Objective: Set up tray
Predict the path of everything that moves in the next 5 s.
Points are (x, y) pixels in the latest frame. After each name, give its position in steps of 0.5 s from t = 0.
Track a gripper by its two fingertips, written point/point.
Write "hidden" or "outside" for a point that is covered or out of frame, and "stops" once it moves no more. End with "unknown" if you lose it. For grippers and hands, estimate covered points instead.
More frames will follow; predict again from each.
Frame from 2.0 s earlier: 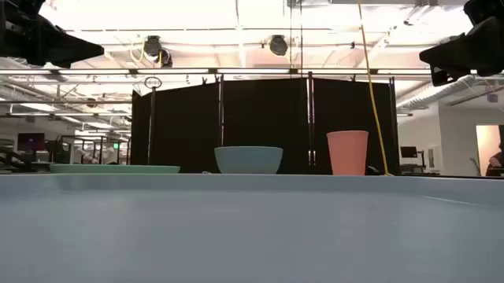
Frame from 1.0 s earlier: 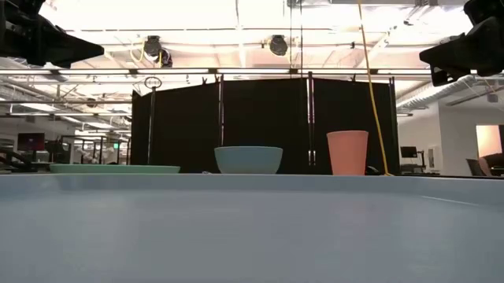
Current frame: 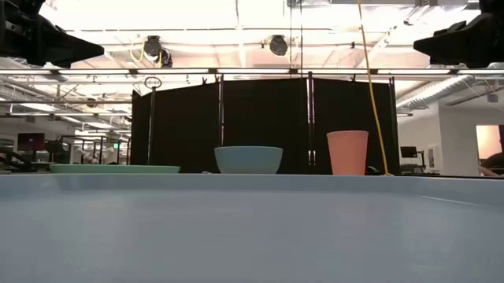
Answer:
robot's left gripper: (103, 49)/(102, 48) (103, 49)/(102, 48) (107, 50)/(107, 50) (106, 42)/(104, 40) (90, 3)/outside (108, 21)/(106, 16) (125, 77)/(126, 74) (137, 118)/(139, 118) (137, 144)/(140, 144) (129, 162)/(141, 165) (125, 168)/(138, 174)
robot's right gripper: (408, 53)/(408, 53) (406, 30)/(406, 30) (405, 24)/(405, 24) (385, 45)/(385, 45) (342, 66)/(342, 66) (321, 73)/(321, 73) (326, 78)/(326, 78) (326, 79)/(326, 79) (327, 83)/(327, 83) stops

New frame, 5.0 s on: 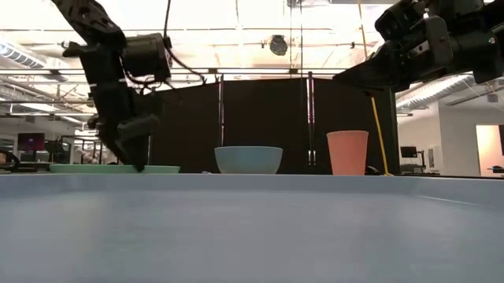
green plate: (115, 170) (115, 170) (112, 169) (115, 159) (139, 117) (171, 74) (187, 83) (203, 93) (203, 91) (214, 79) (227, 85)
robot's left gripper: (125, 168)/(138, 174) (130, 182)/(136, 185) (133, 180)/(133, 180) (140, 163)/(140, 163) (164, 100)/(164, 100) (176, 33)/(176, 32) (172, 53)/(172, 52) (172, 60)/(171, 59) (148, 46)/(147, 45) (139, 16)/(137, 13) (133, 37)/(130, 33)

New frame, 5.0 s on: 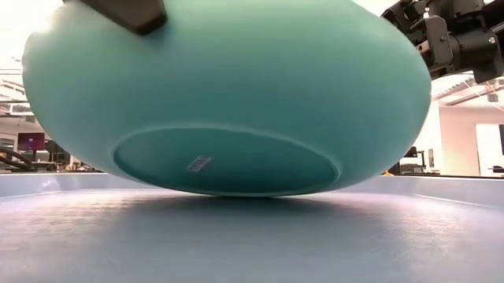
green plate: (227, 85) (222, 82) (219, 82) (214, 100) (211, 182) stops
robot's left gripper: (133, 37)/(130, 33) (120, 28)/(116, 23) (125, 25)/(113, 9) (130, 30)/outside (138, 37)/outside (207, 64)/(206, 64) outside outside outside outside outside
robot's right gripper: (328, 86)/(328, 86) (328, 86)/(328, 86) (328, 86)/(328, 86) (328, 86)/(328, 86) (328, 87)/(328, 87) (328, 89)/(328, 89) (329, 92)/(329, 92) (330, 94)/(330, 94) (333, 102)/(332, 102) (335, 106)/(333, 108) (334, 108)/(329, 112)

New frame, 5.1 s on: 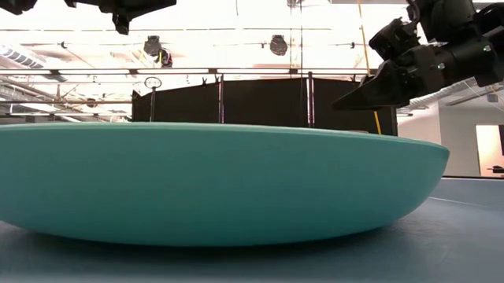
robot's right gripper: (332, 110)/(328, 113) (313, 88)/(310, 90) (274, 106)/(272, 106) (272, 127)/(270, 125) (271, 150)/(268, 147) (266, 154)/(264, 150) (265, 154)/(264, 151) (266, 154)/(264, 152) (265, 153)/(264, 152) (265, 158)/(265, 158) (260, 141)/(260, 141)

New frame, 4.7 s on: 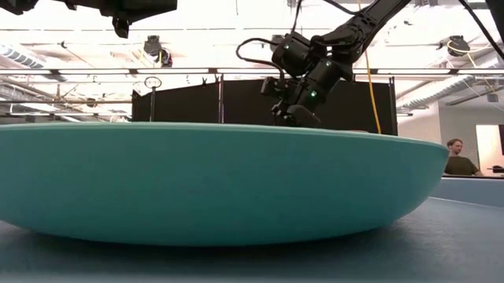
blue bowl: hidden (247, 129) (254, 110) (261, 85) (265, 71) (261, 72) (256, 84) (251, 85) (250, 85) (223, 96) (211, 99)
robot's right gripper: (263, 153)/(263, 153) (260, 131)/(260, 131) (265, 105)/(265, 105) (295, 84)/(295, 84) (347, 27)/(347, 27) (346, 58)/(346, 58) (334, 71)/(333, 71) (334, 82)/(333, 82) (334, 83)/(333, 83) (333, 75)/(318, 76) (314, 38)/(298, 39)

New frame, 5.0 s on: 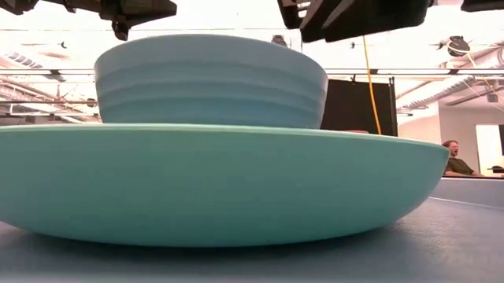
pink cup: (347, 153) (347, 153) (347, 153) (347, 153) (347, 153) (347, 153) (347, 153) (347, 153) (354, 141) (361, 125) (369, 109)
robot's right gripper: (314, 38)/(298, 39) (303, 22)/(293, 24) (286, 87)/(283, 85) (300, 91)/(300, 91) (329, 120)/(330, 117) (342, 139)/(342, 135) (341, 145)/(341, 142) (342, 144)/(342, 144) (341, 138)/(341, 138) (348, 112)/(348, 112) (367, 87)/(367, 87)

